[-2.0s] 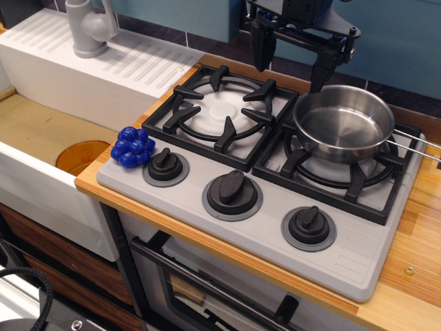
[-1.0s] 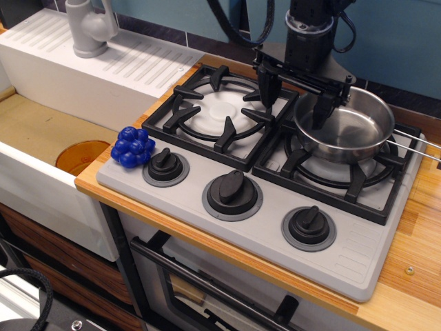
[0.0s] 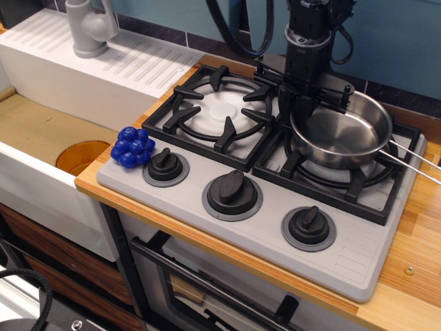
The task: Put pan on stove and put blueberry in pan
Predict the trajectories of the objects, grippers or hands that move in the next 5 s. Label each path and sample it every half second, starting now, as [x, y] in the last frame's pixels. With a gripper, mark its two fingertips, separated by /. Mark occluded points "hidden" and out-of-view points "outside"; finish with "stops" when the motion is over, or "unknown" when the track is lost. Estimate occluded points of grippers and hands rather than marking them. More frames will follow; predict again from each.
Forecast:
silver pan: [342, 130] [337, 116] [324, 90] [294, 70] [260, 60] [234, 64] [223, 89] [220, 94] stops
black robot gripper: [285, 124]/[298, 130] [281, 100]/[295, 104] [270, 68]/[284, 73] [244, 48]/[255, 54] [214, 41]/[223, 48] [190, 48]/[197, 56] [181, 74]/[188, 83] [172, 74]/[199, 91] [179, 42]/[211, 65] [171, 29]/[207, 56] [153, 28]/[192, 58]

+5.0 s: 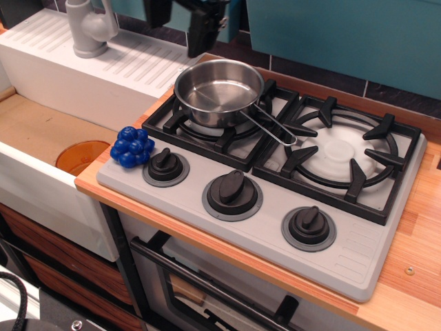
blue toy blueberry cluster: [132, 147] [132, 147] [132, 147] [132, 147] [131, 146] [127, 145] [125, 146] [116, 129] [123, 90] [160, 71] [196, 52]
black robot gripper: [153, 28]/[192, 58] [122, 74]/[163, 108] [111, 108]/[150, 141] [106, 109]/[144, 141] [107, 119]/[143, 148] [108, 136]/[143, 163] [107, 143]/[141, 167] [97, 125]/[132, 150] [104, 87]/[141, 113] [139, 69]/[177, 94] [174, 51]/[213, 75]

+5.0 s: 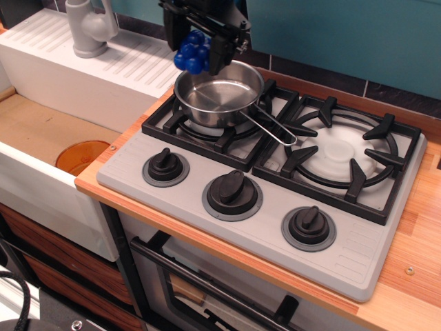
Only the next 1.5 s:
blue toy blueberry cluster: [196, 52] [209, 73] [227, 101] [227, 101]
black robot gripper: [174, 51]/[213, 75] [183, 50]/[225, 77] [181, 52]/[223, 80] [183, 54]/[225, 82]

